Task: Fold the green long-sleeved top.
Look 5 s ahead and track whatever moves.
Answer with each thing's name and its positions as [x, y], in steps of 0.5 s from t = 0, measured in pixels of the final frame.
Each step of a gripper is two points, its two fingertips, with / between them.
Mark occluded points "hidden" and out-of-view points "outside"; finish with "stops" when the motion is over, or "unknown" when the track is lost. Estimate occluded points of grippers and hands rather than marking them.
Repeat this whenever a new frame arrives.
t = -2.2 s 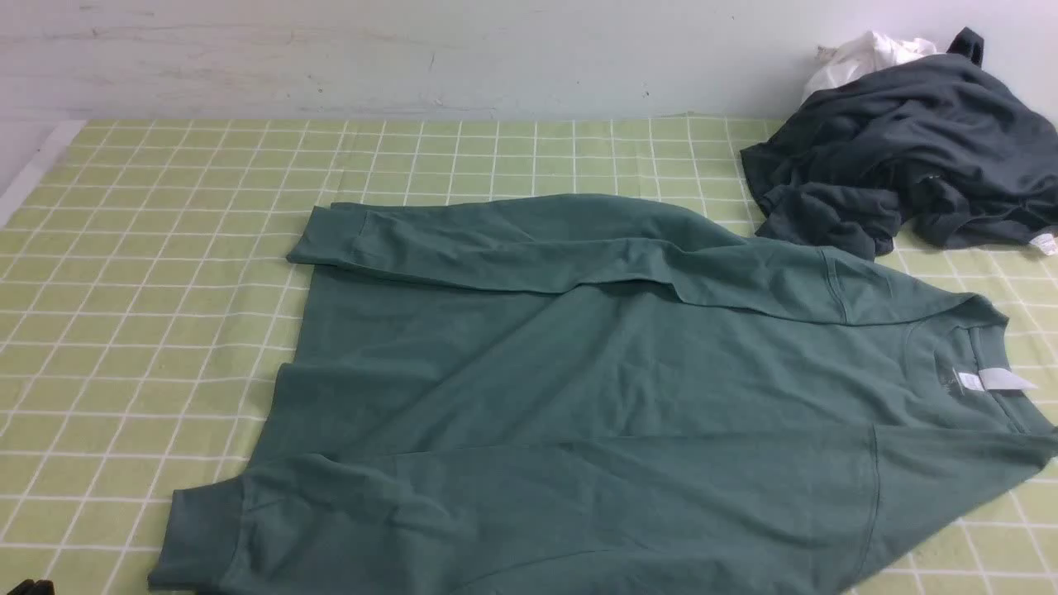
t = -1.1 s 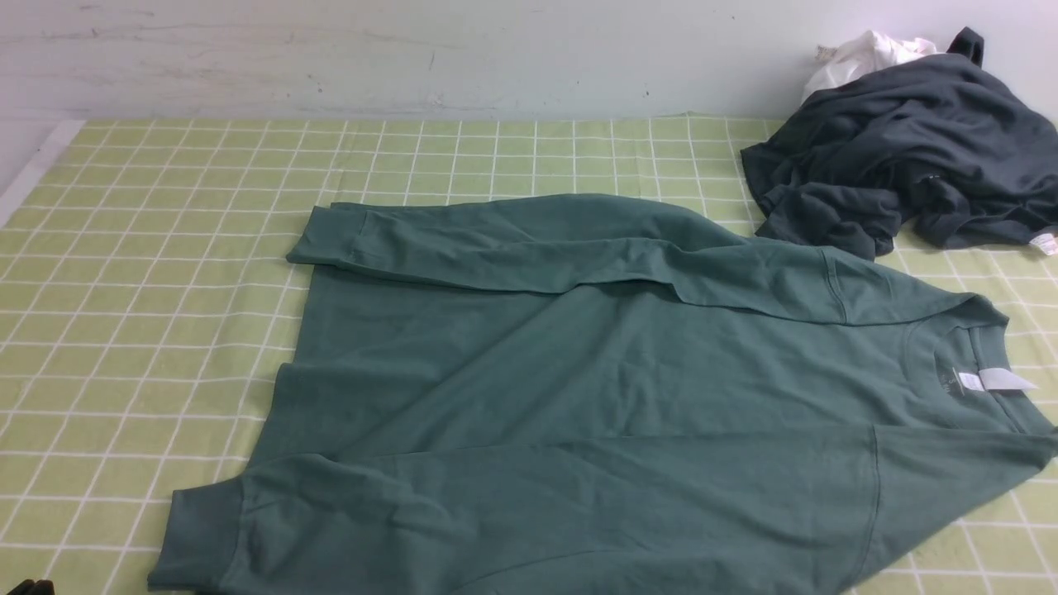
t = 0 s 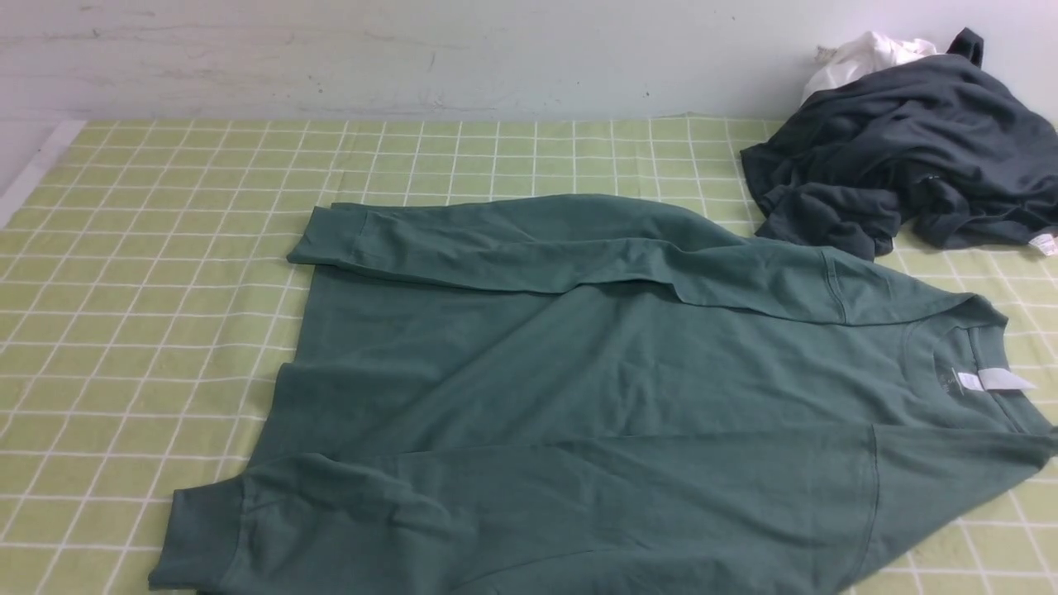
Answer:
robot's left gripper: outside [71, 436]/[71, 436] [180, 511]/[221, 509] [139, 537]/[197, 530] [214, 447]/[215, 447] [273, 117]/[273, 116] [283, 212]/[312, 214] [276, 249]/[320, 251] [325, 227]/[327, 227] [348, 149]/[351, 149] [283, 367]/[289, 369]
robot's right gripper: outside outside [832, 508]/[832, 508] [809, 487]/[809, 486] [807, 484]/[807, 484] [814, 472]/[814, 471] [814, 469]/[814, 469] [791, 495]/[792, 494] [789, 498]/[789, 498] [803, 510]/[803, 510] [806, 494]/[806, 494]

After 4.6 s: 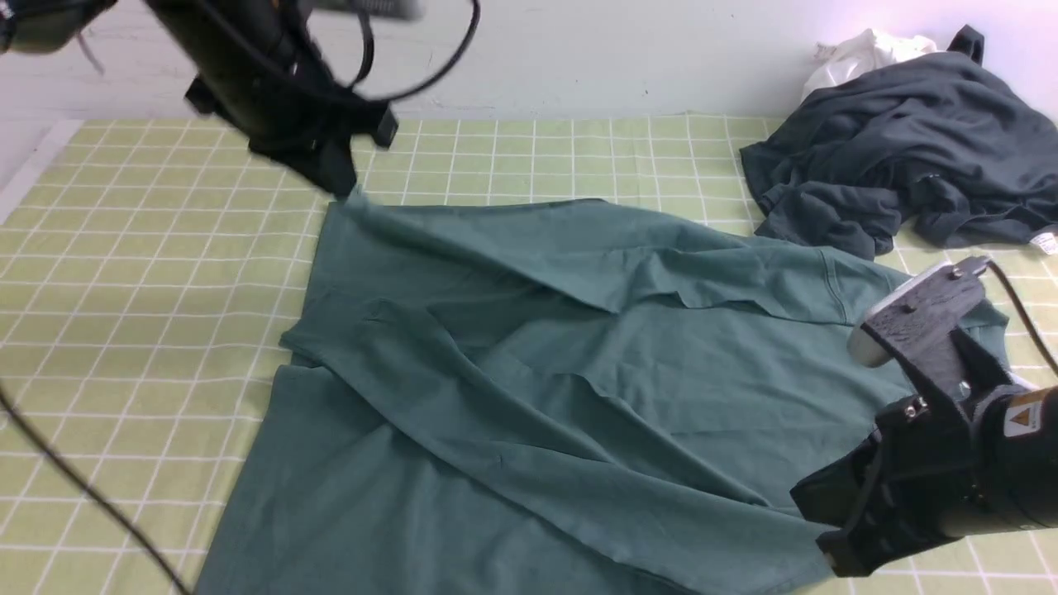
green long-sleeved top: [602, 410] [602, 411] [602, 412] [602, 412] [606, 407] [612, 401] [624, 376] [620, 325] [622, 296] stops
robot's left gripper: [336, 184]/[338, 185] [272, 390]/[287, 394] [214, 582]/outside outside [251, 552]/[252, 553] [247, 539]/[248, 540] [236, 541]/[236, 541] [268, 244]/[268, 244] [357, 175]/[364, 179] [274, 99]/[310, 105] [338, 39]/[338, 39]
robot's right gripper: [806, 502]/[807, 501] [805, 495]/[806, 494] [803, 506]/[804, 506] [791, 520]/[791, 520] [808, 486]/[809, 485] [883, 576]/[882, 536] [865, 534]/[865, 528] [856, 297]/[856, 296] [807, 209]/[809, 204] [777, 186]/[787, 181] [666, 207]/[666, 207]

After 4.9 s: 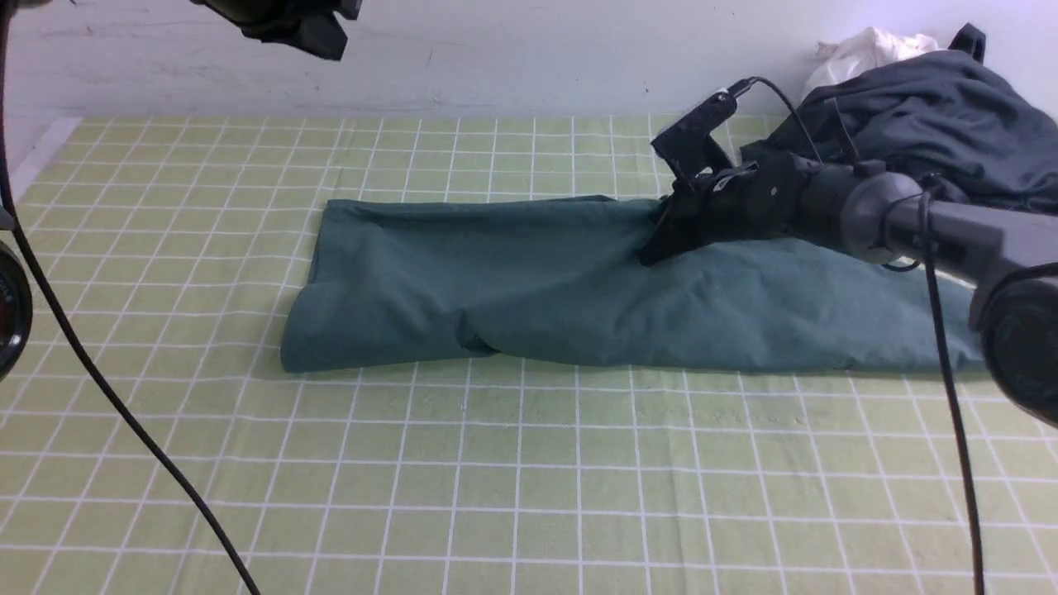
green long-sleeved top: [625, 293] [625, 290] [625, 288] [625, 288] [646, 284] [676, 276] [582, 287] [579, 299] stops
robot's left gripper: [337, 51]/[337, 51] [291, 56]/[291, 56] [204, 360]/[204, 360] [203, 442]/[203, 442] [199, 443]/[199, 443] [212, 443]/[212, 443] [215, 443]/[215, 443] [215, 443]/[215, 443] [225, 448]/[225, 448] [181, 411]/[181, 411] [47, 394]/[47, 394]
robot's right gripper: [661, 221]/[661, 221] [730, 80]/[733, 79] [982, 171]/[991, 172] [979, 351]/[1018, 357] [981, 344]/[991, 345] [1048, 66]/[1053, 66] [488, 182]/[493, 180] [435, 231]/[473, 219] [454, 282]/[455, 282] [442, 68]/[442, 68] outside

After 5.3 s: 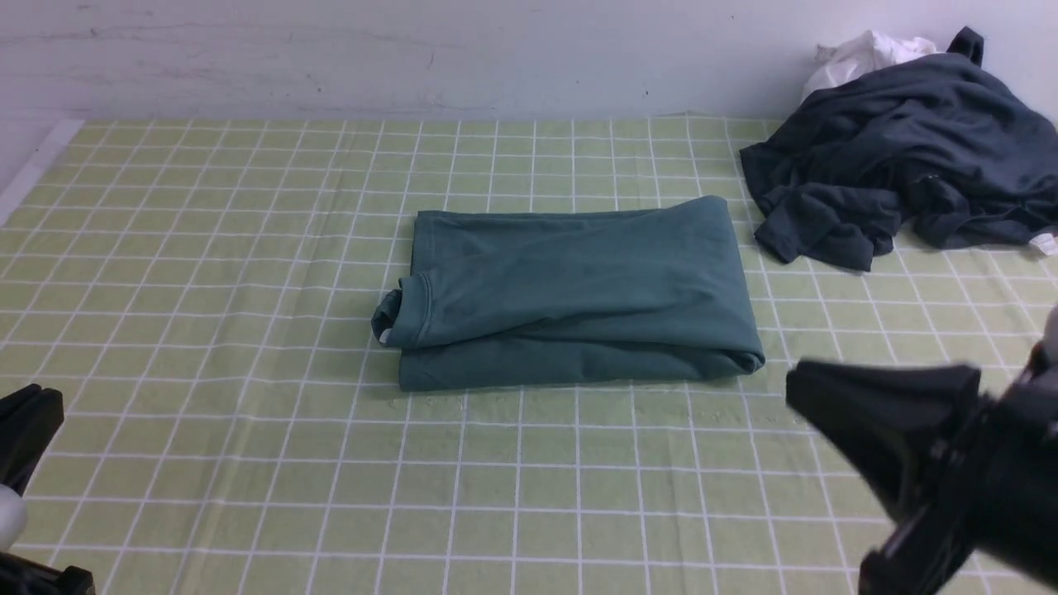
robot's left gripper: [51, 405]/[51, 405] [64, 401]/[64, 401] [67, 399]/[67, 399] [67, 398]/[67, 398] [66, 398]/[66, 398] [66, 400]/[66, 400] [78, 538]/[78, 538] outside outside outside outside
robot's right gripper: [808, 363]/[808, 363] [794, 508]/[794, 508] [1017, 398]/[1017, 398] outside outside stops

